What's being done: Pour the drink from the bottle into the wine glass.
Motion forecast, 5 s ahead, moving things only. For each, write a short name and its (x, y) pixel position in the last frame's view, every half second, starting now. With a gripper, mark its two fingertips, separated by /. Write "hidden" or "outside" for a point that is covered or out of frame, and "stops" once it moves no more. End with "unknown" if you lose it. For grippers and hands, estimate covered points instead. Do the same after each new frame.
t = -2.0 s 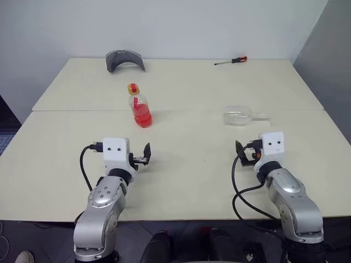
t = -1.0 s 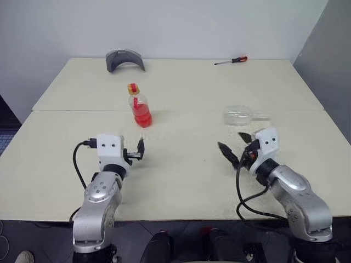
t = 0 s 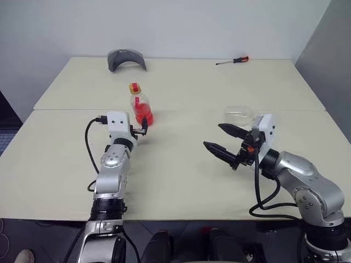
plastic bottle of red drink: (142, 107) (142, 107) (142, 107) (143, 107) (152, 107) (180, 111) (183, 110) (184, 110) (175, 129) (176, 130) (174, 120)
yellow bottle cap with red stripe: (135, 88) (135, 88) (135, 88) (136, 87) (147, 87) (180, 89) (184, 88) (185, 86) (172, 101) (174, 102) (172, 93)
left gripper: (118, 117)/(145, 117) (129, 110)/(154, 110) (130, 107)/(154, 108) (133, 105)/(153, 104) (145, 103)/(161, 106) (177, 106)/(191, 116) (182, 106)/(194, 115) (185, 106)/(195, 115) (179, 122)/(188, 135) (180, 123)/(189, 135) (177, 113)/(186, 124)
right gripper: (203, 142)/(218, 125) (202, 138)/(218, 121) (203, 138)/(219, 121) (203, 136)/(220, 120) (199, 122)/(216, 107) (181, 88)/(196, 73) (180, 89)/(191, 77) (178, 89)/(186, 80) (166, 107)/(167, 96) (168, 112)/(165, 97) (173, 101)/(178, 81)

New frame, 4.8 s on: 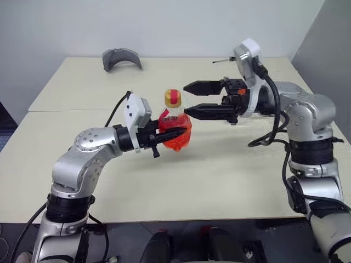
plastic bottle of red drink: (175, 124) (173, 113) (173, 114) (172, 122) (165, 141) (162, 135) (172, 124) (173, 123) (169, 117) stops
yellow bottle cap with red stripe: (173, 96) (172, 88) (172, 89) (170, 95) (161, 112) (159, 111) (170, 99) (171, 97) (167, 93) stops
left gripper: (178, 117)/(187, 129) (174, 107)/(184, 117) (175, 108)/(184, 119) (173, 116)/(183, 127) (170, 133)/(179, 145) (163, 128)/(175, 139) (173, 118)/(184, 128) (173, 116)/(184, 127) (169, 111)/(181, 121) stops
right gripper: (184, 111)/(183, 88) (156, 88)/(169, 71) (157, 89)/(166, 78) (156, 100)/(160, 90) (150, 122)/(144, 108) (172, 113)/(175, 88) (152, 97)/(165, 75) (157, 97)/(171, 75) (184, 110)/(192, 89) (163, 96)/(174, 76) (175, 95)/(186, 75)

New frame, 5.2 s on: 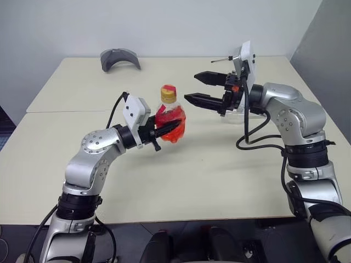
plastic bottle of red drink: (171, 117) (171, 117) (172, 119) (174, 122) (174, 161) (175, 135) (189, 132) (184, 128) (149, 112) (115, 101) (111, 109)
yellow bottle cap with red stripe: (168, 92) (170, 92) (170, 92) (172, 94) (183, 112) (225, 129) (249, 149) (249, 151) (248, 151) hidden hidden
left gripper: (170, 111)/(182, 121) (171, 111)/(183, 121) (172, 112)/(183, 122) (175, 115)/(185, 125) (180, 152)/(187, 165) (175, 128)/(186, 139) (190, 125)/(201, 136) (183, 121)/(194, 131) (144, 107)/(159, 112) (106, 98)/(123, 98) (101, 105)/(117, 105)
right gripper: (184, 96)/(194, 76) (161, 95)/(171, 74) (158, 91)/(163, 80) (160, 94)/(162, 84) (174, 119)/(169, 105) (214, 128)/(219, 122) (244, 151)/(256, 146) (235, 144)/(252, 136) (203, 130)/(222, 115) (170, 128)/(186, 110) (164, 122)/(181, 106)

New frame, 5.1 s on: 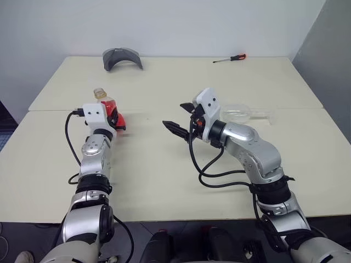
clear wine glass: (245, 115) (245, 115) (245, 115) (247, 116) (244, 115) (244, 114) (243, 113) (243, 111) (200, 85) (171, 84) (171, 106)
left gripper: (100, 107)/(116, 106) (94, 111)/(121, 110) (99, 123)/(127, 125) (152, 144)/(169, 163) (181, 135)/(193, 159) (184, 130)/(195, 153) (183, 130)/(195, 153) (182, 130)/(194, 153) (151, 142)/(169, 156) (123, 156)/(147, 163) (110, 167)/(138, 172)
right gripper: (162, 121)/(180, 105) (160, 122)/(177, 105) (167, 127)/(182, 108) (215, 132)/(231, 113) (250, 126)/(261, 104) (255, 122)/(261, 102) (256, 118)/(260, 105) (258, 115)/(259, 107) (206, 98)/(210, 94) (172, 102)/(177, 100) (170, 122)/(176, 120)

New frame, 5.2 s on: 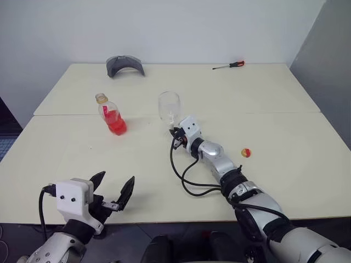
plastic bottle of red drink: (111, 115) (111, 115) (111, 113) (111, 112) (111, 111) (112, 110) (113, 108) (113, 108) (115, 108) (119, 105) (129, 90)
left gripper: (105, 171)/(134, 176) (99, 173)/(127, 178) (91, 157)/(121, 160) (82, 137)/(115, 137) (80, 123)/(113, 122) (87, 119)/(118, 118) (95, 112)/(123, 112) (102, 107)/(128, 106) (107, 104)/(128, 104) (112, 99)/(128, 101) (125, 83)/(140, 89)
right gripper: (169, 130)/(175, 128) (166, 135)/(174, 129) (173, 146)/(182, 131) (184, 157)/(192, 135) (189, 164)/(198, 136) (188, 162)/(197, 135) (188, 159)/(198, 133) (188, 159)/(199, 132) (189, 157)/(200, 132) (191, 151)/(202, 127) (188, 131)/(201, 108)

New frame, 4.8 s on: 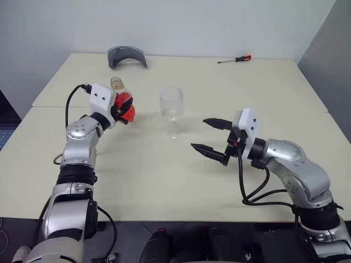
plastic bottle of red drink: (123, 101) (138, 75) (145, 73) (138, 70) (133, 70) (132, 68) (131, 67) (130, 66) (129, 65) (130, 61) (130, 59)
clear wine glass: (172, 112) (171, 112) (167, 110) (167, 110) (165, 110) stops
left gripper: (117, 94)/(133, 98) (138, 67)/(150, 76) (143, 66)/(154, 79) (138, 61)/(142, 79) (134, 59)/(135, 77) (137, 59)/(134, 76) (138, 58)/(133, 75) (139, 58)/(131, 74) (141, 59)/(130, 73) (143, 56)/(131, 69) (144, 54)/(132, 68)
right gripper: (191, 144)/(203, 121) (185, 110)/(199, 90) (176, 95)/(192, 77) (171, 94)/(188, 77) (169, 97)/(186, 81) (169, 97)/(186, 81) (169, 95)/(186, 78) (169, 93)/(186, 76) (168, 92)/(184, 75) stops

